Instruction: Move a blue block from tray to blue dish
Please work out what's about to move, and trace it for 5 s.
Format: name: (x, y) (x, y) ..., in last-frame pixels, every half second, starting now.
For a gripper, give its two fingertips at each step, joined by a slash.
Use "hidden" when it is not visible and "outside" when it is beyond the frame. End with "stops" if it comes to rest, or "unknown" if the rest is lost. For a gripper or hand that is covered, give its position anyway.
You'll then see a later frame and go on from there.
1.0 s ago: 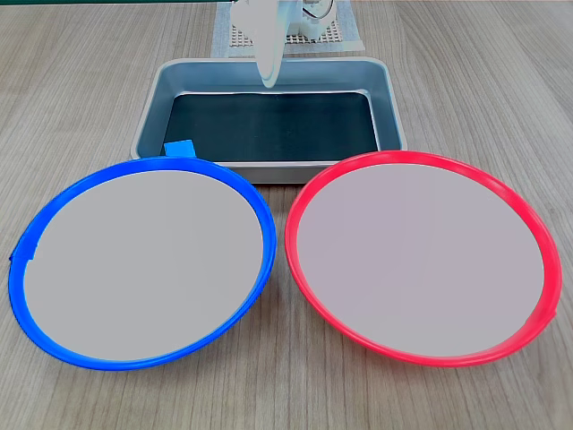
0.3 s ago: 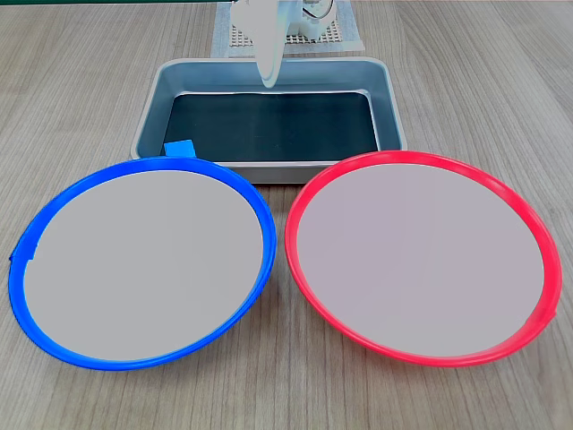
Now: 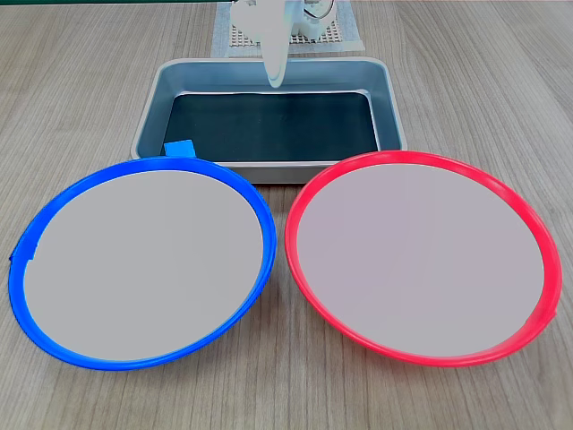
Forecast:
blue block: (181, 154) (181, 154) (181, 154) (181, 154) (181, 154) (183, 154) (185, 153) (194, 151) (259, 70) (230, 152) (202, 235)
white robot gripper: (274, 81)/(276, 87) (215, 52)/(212, 55) (159, 84)/(188, 92) (141, 120)/(200, 123) (146, 147)/(207, 147) (156, 155)/(215, 154) (166, 158)/(225, 158) (174, 157)/(227, 155) (238, 70)/(279, 68) (203, 103)/(225, 107) (167, 137)/(171, 145)

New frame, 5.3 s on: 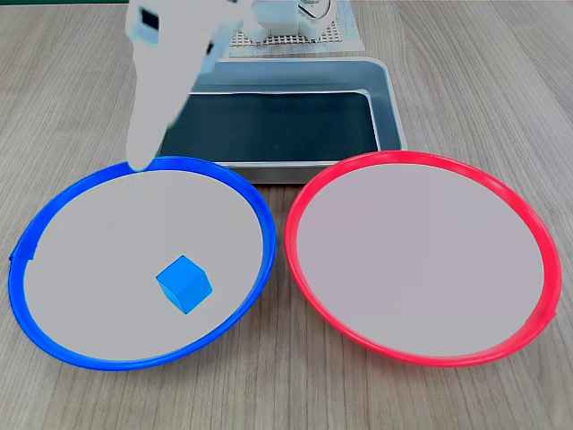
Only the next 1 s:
white robot gripper: (146, 157)/(138, 168) (198, 124)/(194, 134) (250, 92)/(250, 100)

